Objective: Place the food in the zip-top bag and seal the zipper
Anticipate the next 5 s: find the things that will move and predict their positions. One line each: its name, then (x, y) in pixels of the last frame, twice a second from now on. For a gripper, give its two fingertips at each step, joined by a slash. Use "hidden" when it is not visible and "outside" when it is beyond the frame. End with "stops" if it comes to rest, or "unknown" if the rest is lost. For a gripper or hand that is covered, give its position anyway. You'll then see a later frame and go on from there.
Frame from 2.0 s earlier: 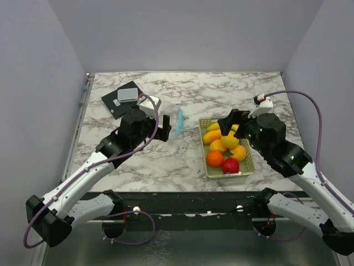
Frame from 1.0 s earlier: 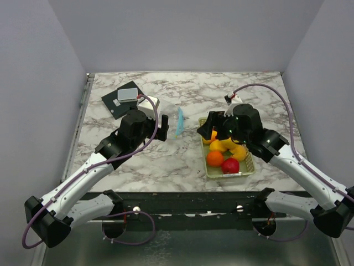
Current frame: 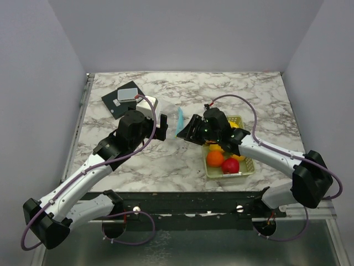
robot's left gripper: (147, 118)/(167, 125) (147, 118)/(167, 124) (147, 118)/(167, 124) (147, 118)/(167, 124) (147, 118)/(167, 124) (147, 118)/(167, 124) (149, 111)/(170, 116) (154, 110)/(175, 114) (158, 112)/(177, 116) (162, 115)/(175, 118) (167, 114)/(169, 115)
robot's right gripper: (178, 135)/(184, 138) (177, 134)/(182, 139) (175, 135)/(180, 139) (174, 135)/(178, 139) (174, 135)/(174, 135) (173, 134)/(173, 134) (174, 134)/(174, 134) (171, 136)/(171, 136) stops

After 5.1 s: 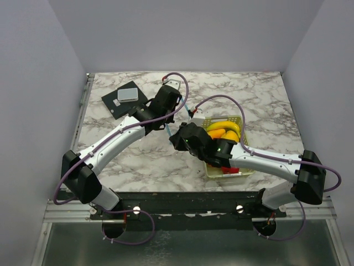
clear zip-top bag with blue zipper: (165, 118) (164, 117) (162, 122) (160, 124) (159, 125) (158, 127) (158, 129) (158, 130) (158, 132) stops
robot's left gripper: (168, 114)/(168, 114) (166, 112)/(166, 112) (164, 116)/(164, 116) (163, 117)/(163, 117) (161, 121)/(161, 121) (159, 122)/(159, 122) (155, 123)/(160, 124) (158, 123)/(158, 123) (153, 120)/(153, 120) (151, 122)/(151, 122) (151, 122)/(151, 122)
robot's right gripper: (172, 138)/(172, 138) (169, 139)/(178, 139) (176, 131)/(188, 132) (174, 126)/(187, 128) (173, 126)/(184, 128) (177, 129)/(177, 129) (177, 130)/(177, 130) (177, 132)/(177, 132) (183, 141)/(183, 141) stops

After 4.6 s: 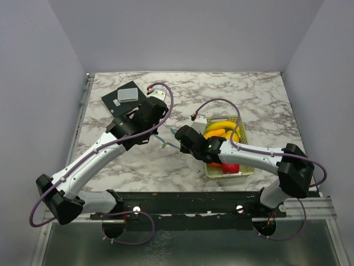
clear zip-top bag with blue zipper: (158, 134) (158, 134) (157, 135) (157, 137) (156, 138) stops
yellow lemon: (230, 140) (230, 140) hidden hidden hidden (230, 140) (230, 140) (230, 140) (231, 139) (226, 135) (213, 131)
robot's left gripper: (150, 122)/(150, 122) (151, 123)/(151, 123) (152, 124)/(152, 124) (156, 122)/(156, 122) (158, 128)/(158, 128) stops
robot's right gripper: (183, 143)/(183, 143) (180, 142)/(181, 142) (176, 134)/(185, 134) (191, 129)/(209, 131) (213, 128)/(234, 133) (223, 132)/(243, 138) (223, 136)/(242, 142) (223, 136)/(240, 142) (224, 137)/(238, 141) (224, 133)/(237, 138) (209, 132)/(222, 134)

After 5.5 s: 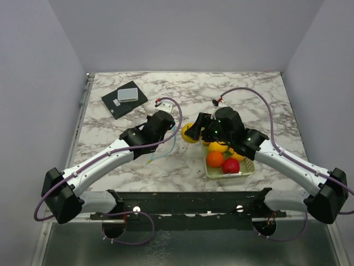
yellow lemon: (190, 133) (179, 132) (173, 135) (164, 143) hidden hidden hidden hidden hidden hidden hidden
robot's right gripper: (188, 132)/(199, 133) (175, 131)/(186, 132) (166, 133)/(178, 134) (164, 137)/(178, 137) (163, 135)/(179, 136) (174, 133)/(190, 134) (193, 135)/(210, 137) (207, 146)/(224, 148) (209, 153)/(227, 155) (208, 155)/(226, 157) (209, 156)/(224, 158)

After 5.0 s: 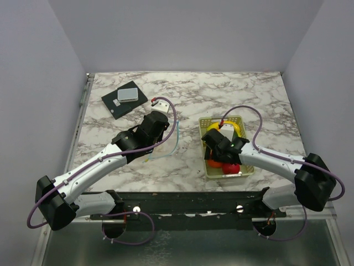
round orange: (215, 160) (216, 155) (209, 142) (189, 135) (175, 137) (170, 141) (162, 144) (152, 146) stops
robot's right gripper: (209, 156)/(224, 158) (211, 151)/(225, 153) (203, 137)/(217, 139) (183, 129)/(196, 130) (168, 133)/(181, 133) (163, 136)/(176, 137) (160, 136)/(177, 137) (165, 132)/(182, 133) (186, 134)/(204, 136) (207, 144)/(226, 147) (218, 156)/(238, 160)

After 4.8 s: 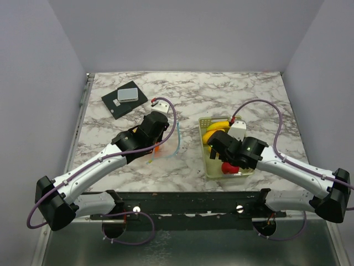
red apple: (230, 166) (230, 166) (230, 166) (228, 166) (222, 156) (207, 143) (185, 135) (173, 139) (167, 144) (163, 146) (161, 147)
robot's right gripper: (215, 152)/(235, 155) (222, 161)/(243, 164) (222, 163)/(241, 167) (223, 163)/(237, 166) (218, 151)/(232, 154) (204, 139)/(217, 141) (181, 132)/(194, 133) (168, 136)/(181, 137) (162, 141)/(175, 141) (162, 139)/(178, 139) (180, 138)/(197, 140)

